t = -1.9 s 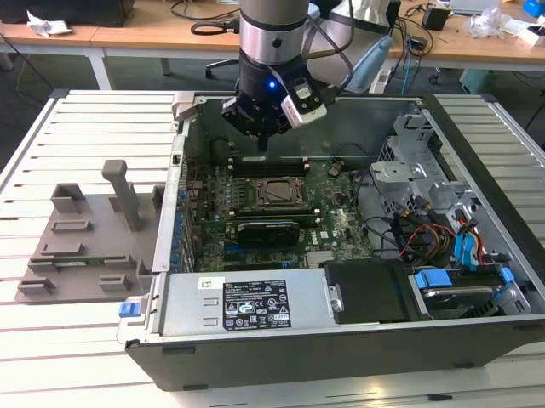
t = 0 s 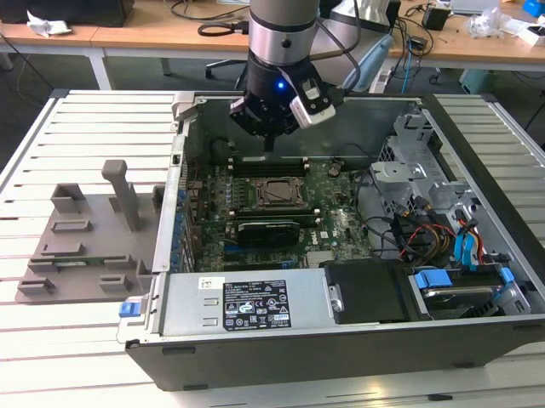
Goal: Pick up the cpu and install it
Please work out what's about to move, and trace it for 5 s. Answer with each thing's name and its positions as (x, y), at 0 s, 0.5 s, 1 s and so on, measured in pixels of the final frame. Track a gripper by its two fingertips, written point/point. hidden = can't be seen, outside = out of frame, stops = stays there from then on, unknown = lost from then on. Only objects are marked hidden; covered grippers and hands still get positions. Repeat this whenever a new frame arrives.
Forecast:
gripper: (268, 150)/(268, 150) (268, 151)/(268, 151) (269, 151)/(268, 151) (269, 152)/(269, 152) (269, 153)/(269, 153) (269, 155)/(269, 155) (270, 156)/(269, 156) (270, 157)/(269, 157) (270, 158)/(270, 158) (271, 162)/(270, 162) (271, 169)/(271, 169)

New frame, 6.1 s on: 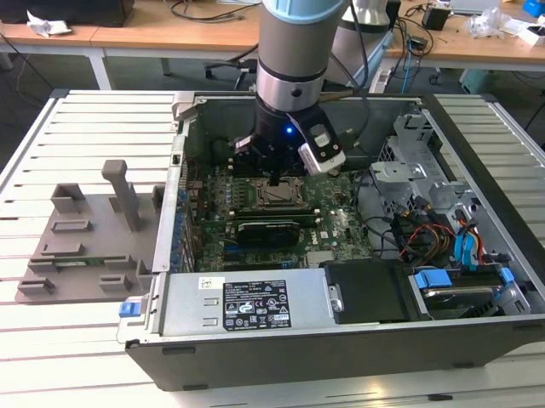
gripper: (274, 184)/(274, 184) (274, 187)/(273, 187) (274, 189)/(273, 189) (273, 191)/(273, 191) (273, 194)/(273, 194) (273, 196)/(273, 196) (273, 197)/(272, 197) (273, 200)/(273, 200) (273, 201)/(273, 201) stops

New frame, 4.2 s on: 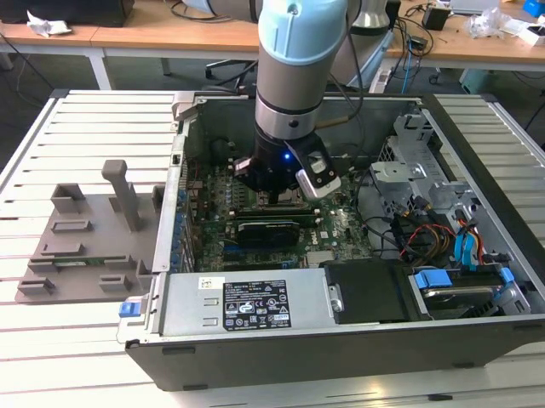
gripper: (273, 202)/(272, 202) (272, 203)/(272, 203) (271, 205)/(271, 205) (271, 208)/(270, 208) (269, 210)/(268, 210) (263, 211)/(263, 211) (258, 212)/(257, 212) (256, 211)/(256, 211) stops

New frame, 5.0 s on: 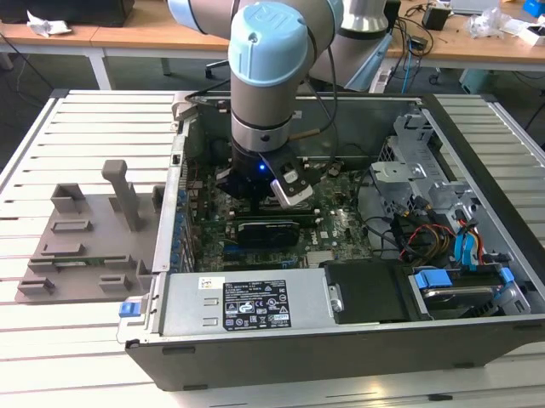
gripper: (255, 208)/(254, 208) (255, 205)/(255, 206) (258, 203)/(258, 203) (263, 199)/(262, 199) (267, 195)/(267, 196) (270, 192)/(270, 192) (273, 192)/(272, 192) (277, 192)/(277, 192) (279, 190)/(279, 190) (280, 186)/(280, 186) (280, 183)/(280, 183)

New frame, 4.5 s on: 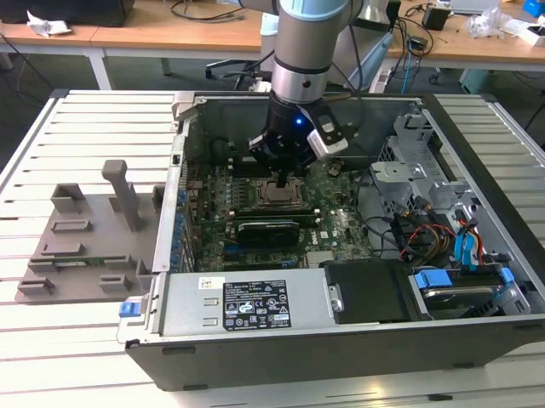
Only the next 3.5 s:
gripper: (280, 186)/(280, 186) (280, 183)/(280, 183) (281, 180)/(281, 180) (281, 178)/(281, 178) (282, 175)/(281, 175) (282, 172)/(282, 172) (282, 170)/(282, 170) (283, 165)/(283, 165)

